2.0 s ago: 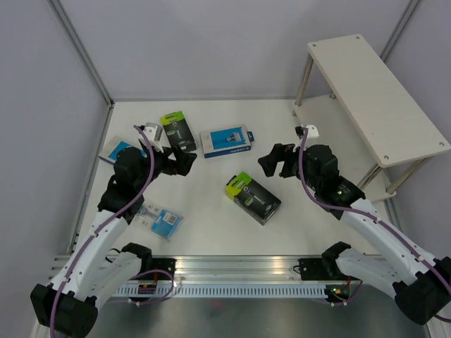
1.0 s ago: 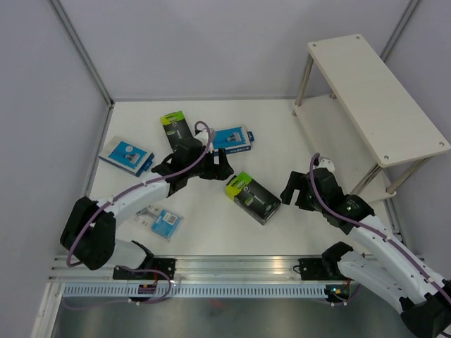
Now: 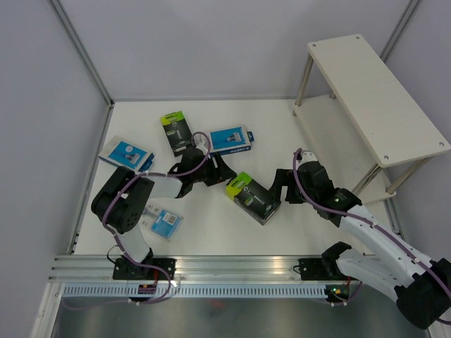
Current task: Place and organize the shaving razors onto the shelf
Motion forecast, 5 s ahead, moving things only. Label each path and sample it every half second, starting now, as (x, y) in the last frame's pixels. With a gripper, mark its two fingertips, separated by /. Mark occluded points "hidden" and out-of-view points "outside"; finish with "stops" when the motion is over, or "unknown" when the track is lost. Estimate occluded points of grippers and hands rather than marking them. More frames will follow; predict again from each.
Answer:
robot's left gripper: (226, 178)/(236, 174) (230, 179)/(237, 173) (230, 183)/(236, 176) (227, 182)/(231, 175) (229, 183)/(232, 178) (230, 185)/(233, 180) (235, 182)/(235, 182) (231, 173)/(231, 173) (238, 171)/(238, 171) (245, 174)/(245, 174) (241, 173)/(241, 173)
robot's right gripper: (268, 192)/(290, 192) (265, 195)/(287, 197) (265, 194)/(286, 197) (265, 194)/(286, 197) (265, 194)/(286, 198) (264, 194)/(284, 197) (264, 195)/(285, 199) (267, 192)/(289, 194) (267, 187)/(288, 184) (261, 189)/(280, 184) (259, 187)/(276, 179)

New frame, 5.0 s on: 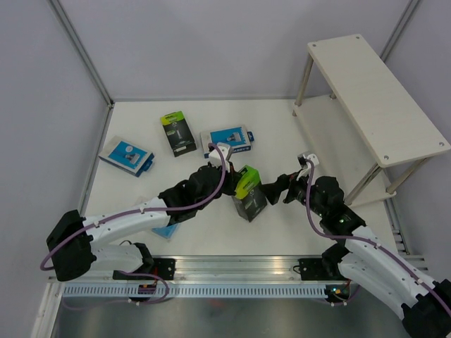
green and black razor box: (249, 194) (244, 190) (240, 186) (245, 187) (241, 186) (242, 185) (245, 179) (251, 162) (272, 125) (315, 72) (363, 55)
robot's left gripper: (241, 173)/(241, 173) (244, 177)/(244, 177) (245, 171)/(245, 171) (241, 175)/(241, 175) (243, 174)/(243, 174) (246, 162)/(241, 182) (217, 138)/(227, 160) (182, 147)/(204, 155) (179, 154)/(201, 160) (180, 155)/(202, 162) (182, 159)/(204, 166)
robot's right gripper: (259, 186)/(276, 178) (253, 186)/(269, 175) (252, 187)/(267, 169) (248, 190)/(259, 169) (242, 191)/(250, 169) (238, 189)/(242, 176) (241, 183)/(248, 172) (250, 170)/(260, 164) (259, 114)/(274, 108) (291, 67)/(310, 60) (349, 44)/(371, 40)

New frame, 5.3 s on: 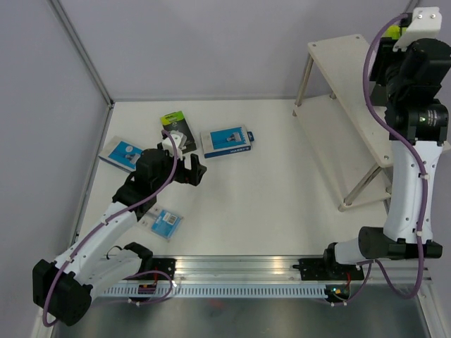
green and black razor box: (390, 66) (381, 59) (372, 52) (371, 43) (368, 40) (366, 38) (365, 36) stops
robot's left gripper: (184, 160)/(205, 167) (184, 161)/(205, 169) (184, 162)/(205, 170) (186, 154)/(207, 162) (191, 155)/(212, 162) (191, 155)/(212, 162) (191, 152)/(212, 160) (190, 150)/(211, 158) (183, 144)/(206, 151) (164, 130)/(187, 125) (166, 116)/(186, 109)
robot's right gripper: (382, 59)/(404, 59) (374, 64)/(394, 63) (367, 46)/(386, 44) (369, 37)/(387, 35) (361, 38)/(384, 36) (361, 36)/(379, 33) (358, 30)/(375, 28) (351, 37)/(377, 34) (362, 70)/(394, 68) (321, 113)/(346, 106) (280, 127)/(295, 118)

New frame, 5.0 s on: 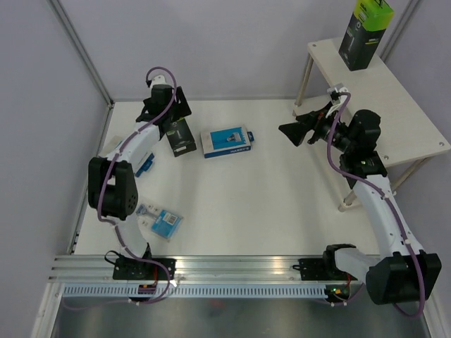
green and black razor box: (178, 133) (178, 133) (178, 133) (180, 138) (189, 160) (200, 186) (211, 205) (214, 211) stops
robot's left gripper: (165, 116)/(186, 108) (173, 104)/(193, 102) (172, 110)/(191, 112) (174, 117)/(192, 119) (180, 136)/(195, 138) (194, 164)/(209, 166) (209, 182)/(224, 185) (200, 155)/(216, 156) (193, 175)/(209, 171) (188, 189)/(203, 180) (195, 215)/(206, 209)
robot's right gripper: (281, 126)/(296, 117) (266, 133)/(280, 126) (260, 131)/(274, 125) (257, 130)/(272, 126) (255, 123)/(270, 123) (258, 122)/(276, 123) (264, 128)/(283, 129) (256, 123)/(274, 125) (247, 138)/(264, 139) (231, 176)/(248, 175) (230, 186)/(246, 189)

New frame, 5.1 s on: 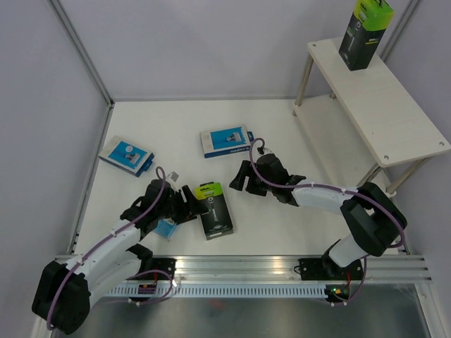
green and black razor box: (214, 211) (220, 209) (227, 203) (230, 198) stops
robot's left gripper: (196, 215)/(207, 209) (211, 221)/(222, 217) (224, 215)/(234, 211) (226, 201)/(238, 199) (192, 174)/(205, 167) (195, 182)/(203, 176) (200, 186)/(206, 181) (204, 187)/(208, 183) (204, 188)/(209, 182) (203, 186)/(207, 181) (204, 188)/(207, 185)
robot's right gripper: (230, 185)/(246, 189) (216, 189)/(230, 191) (216, 181)/(231, 184) (240, 154)/(255, 158) (247, 152)/(265, 152) (249, 168)/(265, 166) (247, 167)/(262, 166) (247, 169)/(262, 168) stops

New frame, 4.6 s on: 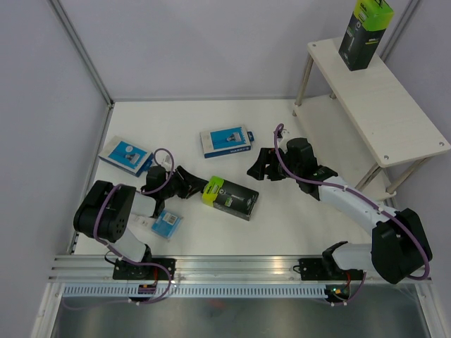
green and black razor box: (230, 198) (230, 198) (232, 197) (223, 182) (218, 178) (218, 180) (220, 182) (223, 186) (224, 189) (225, 185) (233, 175)
robot's left gripper: (203, 186)/(207, 181) (204, 189)/(207, 186) (208, 185)/(208, 185) (209, 159)/(209, 159) (214, 158)/(214, 158) (219, 165)/(219, 165) (225, 173)/(225, 173) (226, 177)/(226, 177) (226, 175)/(226, 175) (219, 159)/(222, 176) (177, 144)/(196, 151)
robot's right gripper: (248, 172)/(263, 171) (248, 173)/(262, 172) (245, 174)/(262, 173) (242, 168)/(260, 162) (242, 178)/(254, 165) (240, 181)/(250, 162) (229, 189)/(234, 167) (222, 191)/(225, 169) (218, 191)/(221, 173) (219, 189)/(221, 177) (228, 175)/(236, 166)

